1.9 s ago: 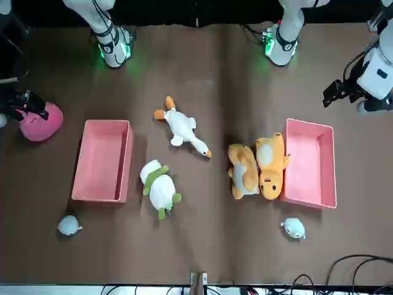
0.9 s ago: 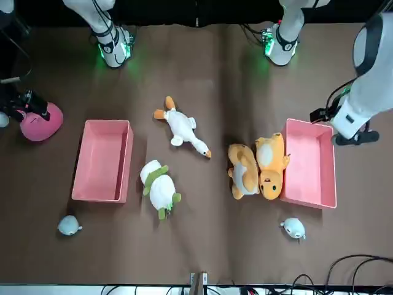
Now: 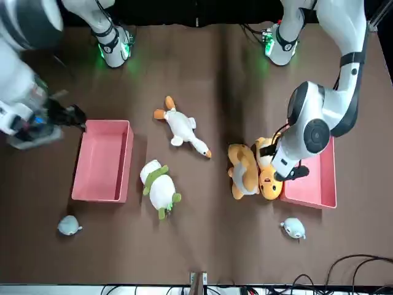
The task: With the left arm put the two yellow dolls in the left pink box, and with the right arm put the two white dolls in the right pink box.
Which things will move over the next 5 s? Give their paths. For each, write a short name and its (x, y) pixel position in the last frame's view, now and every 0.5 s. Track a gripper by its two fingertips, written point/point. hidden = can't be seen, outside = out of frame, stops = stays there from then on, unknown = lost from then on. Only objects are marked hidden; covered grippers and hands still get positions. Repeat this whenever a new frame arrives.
white and green plush doll: (160, 187) (160, 187) (160, 187) (160, 187) (160, 187) (160, 188) (155, 186) (125, 163) (111, 149) (108, 145) (107, 143)
yellow-orange plush hamster: (243, 170) (243, 170) (243, 170) (250, 165) (272, 150) (310, 135) (325, 142) (312, 154) (309, 156) stops
left gripper: (84, 132)/(86, 124) (121, 154)/(122, 145) (142, 160)/(144, 151) (150, 170)/(157, 159) (155, 177)/(164, 166) (156, 177)/(163, 169) (150, 174)/(156, 167) (115, 149)/(122, 141) (99, 138)/(105, 130) (94, 138)/(101, 126) (93, 137)/(102, 121)
right gripper: (259, 151)/(261, 157) (241, 172)/(244, 180) (235, 174)/(239, 186) (245, 172)/(249, 182) (268, 160)/(272, 168) (304, 147)/(306, 156) (317, 155)/(319, 163) (312, 159)/(314, 169) (311, 162)/(312, 171) (294, 161)/(295, 169) (275, 159)/(275, 167)

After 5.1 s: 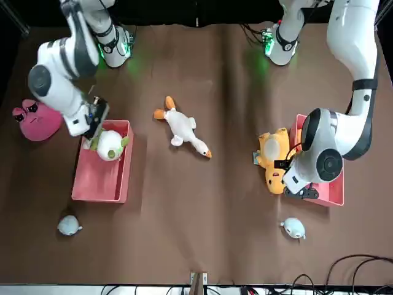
white plush goose: (182, 127) (182, 127) (182, 127) (182, 128) (181, 134) (165, 144) (136, 153) (123, 163) (110, 172) (102, 177) (101, 176)
yellow-orange plush hamster: (309, 155) hidden hidden (310, 155) (310, 155) (310, 155) (310, 154) (312, 149) (313, 144) (313, 141) (313, 139)
yellow plush dragon: (276, 160) (276, 160) (275, 160) (274, 160) (280, 152) (310, 151) (325, 160) (323, 158) (322, 156) (320, 156) (316, 158)
left gripper: (96, 133)/(106, 113) (141, 116)/(152, 101) (169, 120)/(181, 106) (175, 123)/(185, 112) (175, 127)/(182, 118) (159, 133)/(165, 125) (128, 139)/(134, 132) (115, 151)/(122, 143) (103, 162)/(110, 155) (94, 165)/(100, 158) (89, 159)/(93, 152)
right gripper: (274, 160)/(274, 168) (269, 168)/(270, 177) (265, 172)/(268, 181) (265, 172)/(268, 180) (274, 164)/(276, 171) (306, 162)/(308, 170) (322, 172)/(325, 180) (317, 174)/(319, 181) (312, 175)/(314, 183) (311, 176)/(313, 183) (314, 177)/(316, 184)

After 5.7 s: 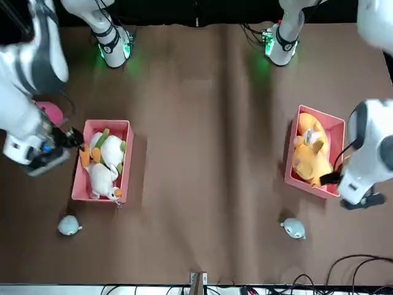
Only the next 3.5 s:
left gripper: (82, 151)/(84, 143) (58, 129)/(60, 122) (33, 107)/(36, 102) (34, 112)/(37, 107) (34, 112)/(37, 107) (36, 109)/(40, 104) stops
right gripper: (319, 178)/(321, 185) (330, 151)/(332, 158) (340, 125)/(342, 132) (343, 98)/(345, 104) (338, 94)/(339, 100) (336, 86)/(338, 92) stops

